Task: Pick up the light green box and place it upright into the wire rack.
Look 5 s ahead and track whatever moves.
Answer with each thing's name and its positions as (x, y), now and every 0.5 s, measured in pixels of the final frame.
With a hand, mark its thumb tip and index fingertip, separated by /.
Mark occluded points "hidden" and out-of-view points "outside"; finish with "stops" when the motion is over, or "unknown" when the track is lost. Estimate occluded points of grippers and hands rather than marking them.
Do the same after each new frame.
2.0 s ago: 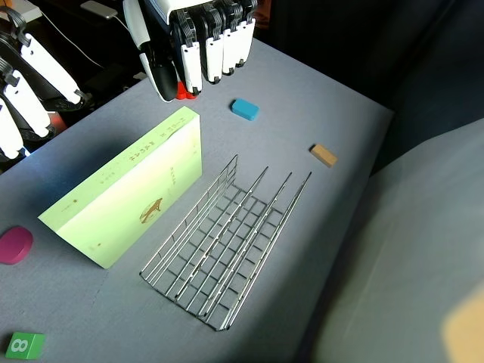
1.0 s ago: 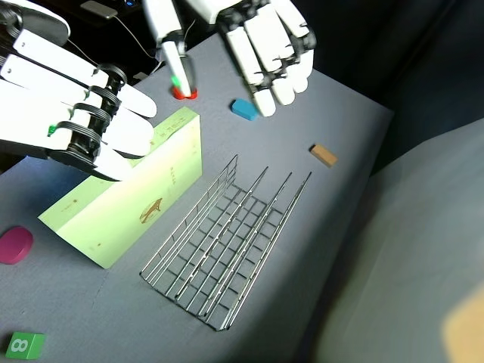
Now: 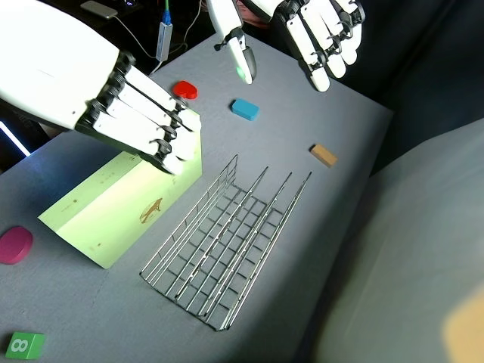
light green box: (128, 186) (128, 186) (128, 186) (128, 186) (128, 186) (131, 189) (116, 182) (120, 173) (139, 169) (164, 175) (190, 182)
left robot hand: (117, 106)/(200, 125) (129, 121)/(216, 138) (131, 133)/(216, 152) (135, 145)/(215, 166) (138, 150)/(212, 169) (142, 155)/(182, 164) (132, 145)/(179, 157) (141, 116)/(198, 127) (164, 98)/(225, 100) (189, 113)/(247, 115) (214, 129)/(269, 129)
right robot hand: (250, 82)/(323, 90) (253, 83)/(325, 91) (260, 78)/(330, 83) (263, 75)/(332, 79) (260, 76)/(330, 82) (259, 76)/(327, 82) stops

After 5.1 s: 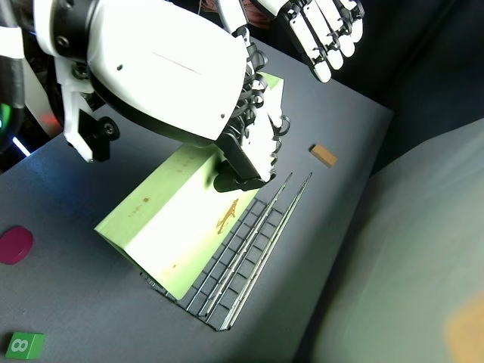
light green box: (195, 184) (192, 182) (182, 181) (185, 189) (190, 197) (192, 200) (195, 203) (195, 203) (199, 203) (205, 203) (205, 203)
left robot hand: (219, 132)/(274, 132) (217, 130)/(272, 130) (206, 126)/(263, 128) (206, 139)/(257, 143) (209, 154)/(252, 162) (211, 160)/(252, 168) (213, 166)/(252, 173) (212, 166)/(253, 174) (204, 167)/(259, 179) (191, 165)/(266, 185) (141, 157)/(243, 186)
right robot hand: (256, 75)/(325, 81) (255, 75)/(323, 81) (253, 75)/(321, 82) (252, 75)/(321, 82) (251, 76)/(321, 82) (228, 83)/(301, 95) (206, 91)/(281, 108) (194, 98)/(272, 117) (189, 101)/(267, 120) (179, 104)/(259, 127) (162, 110)/(241, 139)

